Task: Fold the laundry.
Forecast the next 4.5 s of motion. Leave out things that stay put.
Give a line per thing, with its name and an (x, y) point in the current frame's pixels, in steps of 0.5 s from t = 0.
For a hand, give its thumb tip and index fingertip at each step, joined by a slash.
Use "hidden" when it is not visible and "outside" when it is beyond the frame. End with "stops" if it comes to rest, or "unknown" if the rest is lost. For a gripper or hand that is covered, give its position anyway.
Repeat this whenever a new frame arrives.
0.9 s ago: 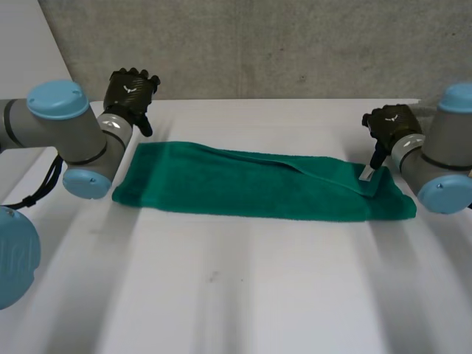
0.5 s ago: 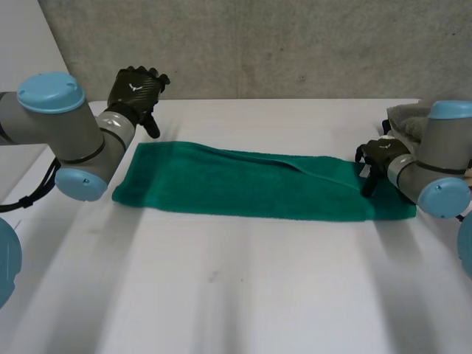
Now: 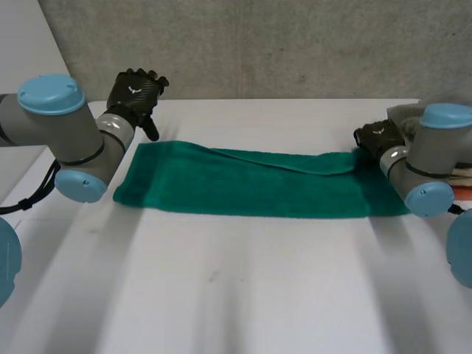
green towel: (262, 183) (274, 160) (244, 92) (227, 67) (235, 146) (233, 169) (236, 179) (240, 190) (245, 193) (247, 190)
left robot hand: (155, 139)/(167, 83) (155, 144)/(167, 87) (178, 148)/(184, 118) outside (116, 170)/(124, 139) (107, 208)/(120, 166) (104, 216)/(117, 180) (100, 225)/(113, 193) (120, 190)/(132, 168) (128, 167)/(149, 127)
right robot hand: (364, 160)/(358, 144) (340, 87)/(333, 65) outside outside (357, 161)/(351, 142) (369, 181)/(362, 161) (376, 199)/(363, 179) (383, 218)/(364, 197) (387, 192)/(378, 171) (380, 191)/(371, 149)

